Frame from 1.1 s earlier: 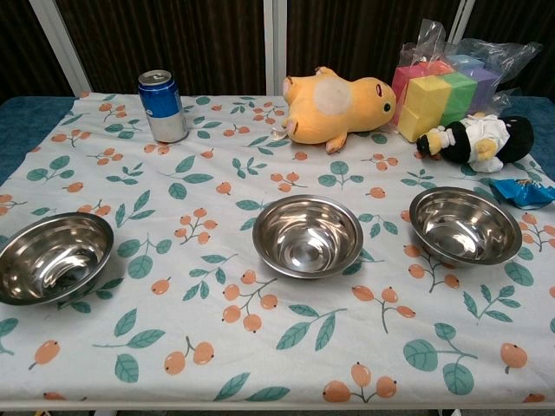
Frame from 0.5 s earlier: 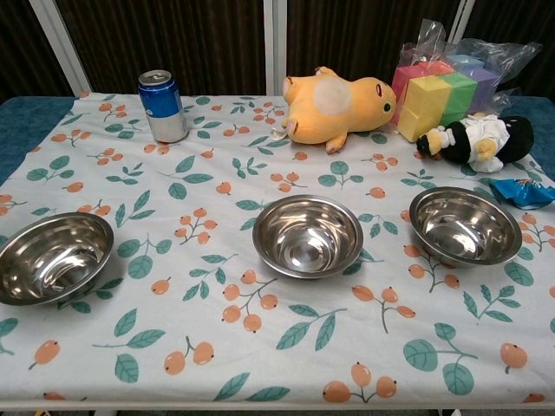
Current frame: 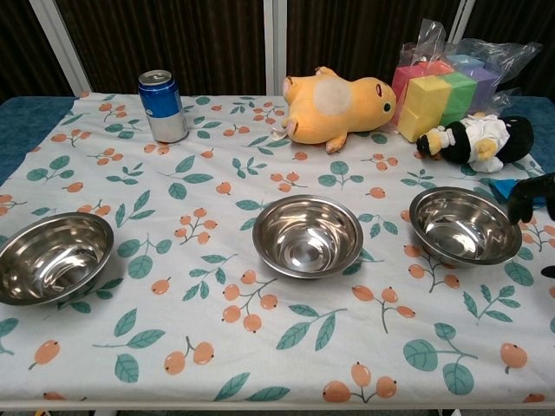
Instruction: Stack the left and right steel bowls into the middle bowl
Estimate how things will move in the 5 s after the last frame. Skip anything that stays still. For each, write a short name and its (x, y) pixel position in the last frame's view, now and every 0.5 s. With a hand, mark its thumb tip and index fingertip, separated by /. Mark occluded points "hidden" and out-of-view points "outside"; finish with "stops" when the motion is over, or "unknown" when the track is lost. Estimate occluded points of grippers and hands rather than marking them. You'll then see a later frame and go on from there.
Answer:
steel bowl: (465, 227) (465, 227) (459, 223) (456, 210) (373, 170) (331, 196) (309, 235) stops
left robot hand: outside outside outside outside outside outside outside outside (0, 293)/(37, 220) (1, 318)/(61, 255) (5, 315)/(51, 273)
right robot hand: (542, 271)/(513, 223) (484, 274)/(460, 238) (460, 266)/(459, 250) (458, 257)/(476, 245) (380, 224)/(399, 213) (347, 245)/(342, 233) (358, 250)/(302, 198) (395, 190)/(335, 116) (411, 103)/(360, 9) (428, 109)/(381, 18) (432, 115)/(386, 30)

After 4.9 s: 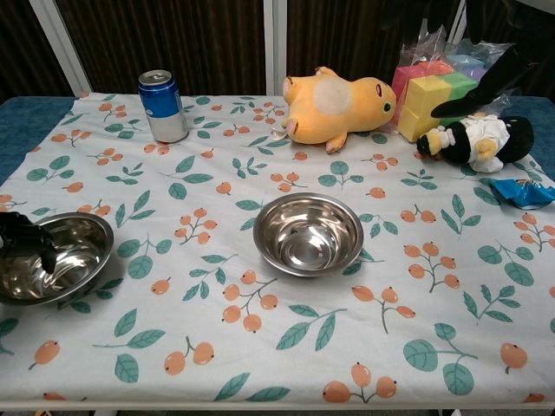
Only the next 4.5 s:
steel bowl: (51, 258) (51, 258) (68, 252) (68, 238) (148, 204) (255, 200) (294, 199) (306, 229) (308, 233) (308, 233)
left robot hand: (0, 316)/(49, 271) (23, 311)/(56, 280) (38, 298)/(46, 281) (46, 287)/(42, 276) (119, 252)/(118, 242) (220, 244)/(222, 233) (256, 240)/(265, 229) (258, 257)/(290, 238) (174, 218)/(217, 180) outside
right robot hand: (431, 114)/(385, 29) (436, 119)/(390, 37) (440, 120)/(395, 40) (443, 122)/(399, 43) (446, 90)/(412, 9) (496, 30)/(468, 0) outside outside outside outside

